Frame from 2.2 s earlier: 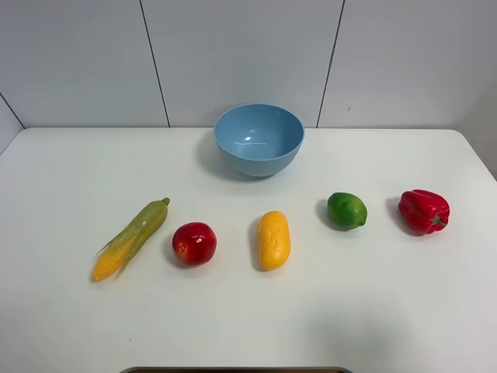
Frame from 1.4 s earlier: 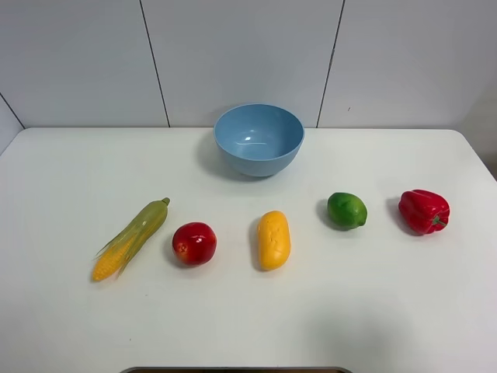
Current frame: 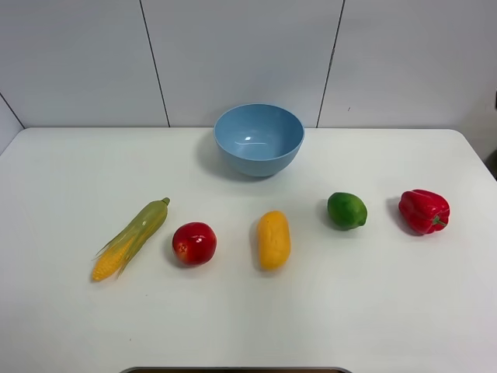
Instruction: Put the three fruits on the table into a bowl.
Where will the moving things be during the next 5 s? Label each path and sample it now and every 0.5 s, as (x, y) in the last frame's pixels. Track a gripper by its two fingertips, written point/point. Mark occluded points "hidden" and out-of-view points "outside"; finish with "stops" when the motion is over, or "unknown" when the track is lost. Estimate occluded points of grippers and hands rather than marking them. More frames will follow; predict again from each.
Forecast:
green lime: (347, 211) (347, 211) (347, 211) (347, 211) (347, 211) (347, 211) (347, 211) (347, 211) (349, 204) (360, 157) (331, 98)
right gripper: outside (415, 139)/(463, 132) (356, 164)/(402, 154) (339, 177)/(382, 164) (336, 197)/(379, 183) (332, 217)/(375, 202) (331, 221)/(372, 205) (330, 225)/(370, 208) (331, 219)/(369, 203) (338, 174)/(379, 160) (309, 117)/(349, 104)

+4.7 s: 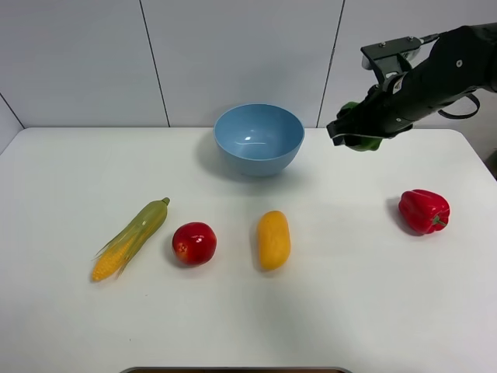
green lime: (360, 127) (309, 76) (271, 99) (265, 128) (264, 137) (263, 146) (265, 150) (259, 149) stops
right gripper: (337, 144)/(377, 131) (288, 95)/(327, 83) (255, 116)/(288, 104) (251, 144)/(281, 132) (249, 144)/(283, 132) (247, 145)/(285, 132) (248, 118)/(291, 105) (240, 61)/(293, 52) (238, 101)/(301, 96) (254, 172)/(314, 169) (244, 201)/(302, 200)

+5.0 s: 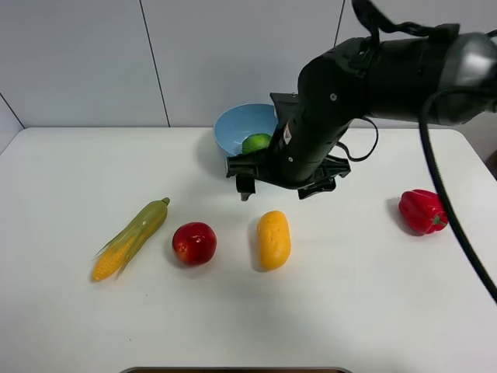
yellow mango: (273, 240) (273, 240) (273, 240) (273, 240) (273, 240) (273, 240) (274, 240) (276, 240) (279, 234) (277, 191) (282, 131)
right gripper: (245, 200)/(302, 198) (244, 217)/(300, 222) (256, 222)/(313, 228) (256, 227)/(310, 233) (253, 234)/(305, 239) (251, 244)/(301, 247) (254, 249)/(301, 250) (258, 248)/(300, 249) (261, 241)/(296, 242) (256, 196)/(294, 197) (260, 136)/(302, 138)

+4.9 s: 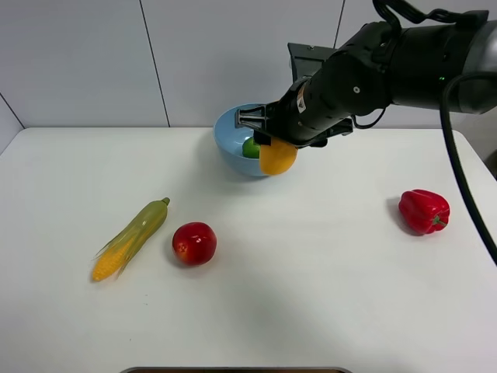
yellow mango: (280, 138) (294, 92) (276, 106) (259, 119) (254, 127) (249, 135) (235, 142) stops
right gripper: (257, 144)/(299, 145) (273, 100)/(314, 104) (258, 115)/(294, 116) (244, 130)/(275, 127) (239, 136)/(276, 130) (237, 134)/(280, 126) (242, 89)/(290, 81) (266, 9)/(320, 1) outside outside outside

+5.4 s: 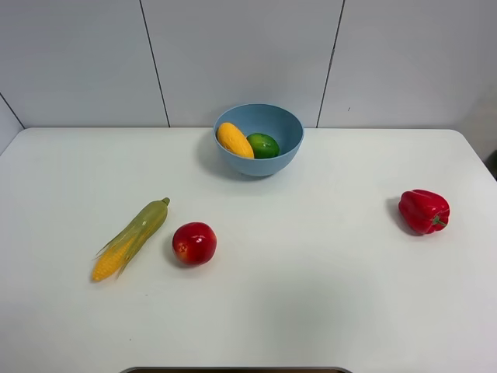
left gripper: outside outside outside outside outside outside outside (15, 172)/(17, 165) (74, 163)/(77, 157) (94, 166)/(97, 160) (115, 183)/(118, 177)

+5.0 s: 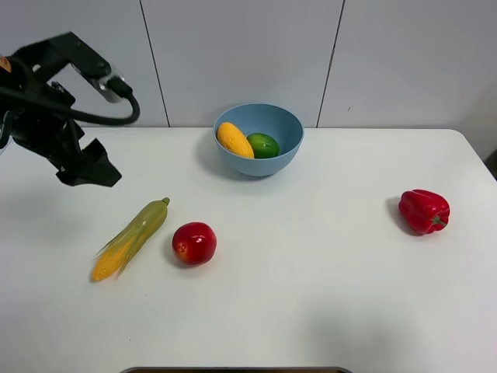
red apple: (194, 243) (194, 243) (194, 243) (194, 243) (194, 243) (194, 243) (194, 243) (194, 243) (194, 244) (193, 245) (197, 202)
left gripper: (115, 183)/(118, 177) (143, 212)/(145, 200) (187, 226)/(189, 205) (203, 231)/(199, 207) (206, 246)/(198, 218) (207, 256)/(195, 224) (212, 264)/(192, 231) (214, 265)/(193, 233) (214, 265)/(192, 234) (212, 263)/(192, 235) (216, 223)/(196, 192)

